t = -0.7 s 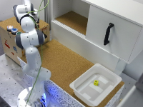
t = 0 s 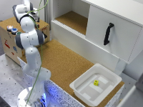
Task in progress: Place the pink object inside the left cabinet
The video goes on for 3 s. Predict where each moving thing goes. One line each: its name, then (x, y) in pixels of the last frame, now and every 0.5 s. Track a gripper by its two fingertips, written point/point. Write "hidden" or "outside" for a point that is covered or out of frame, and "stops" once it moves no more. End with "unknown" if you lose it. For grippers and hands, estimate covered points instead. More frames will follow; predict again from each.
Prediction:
pink object: hidden hidden (57, 23) (61, 23) (65, 22) stops
gripper: (33, 22)/(30, 22) (39, 21)/(37, 21) (52, 20)/(49, 20) (63, 23)/(61, 22) (67, 21)/(65, 19) (68, 20)/(66, 19) (67, 19)/(65, 18)

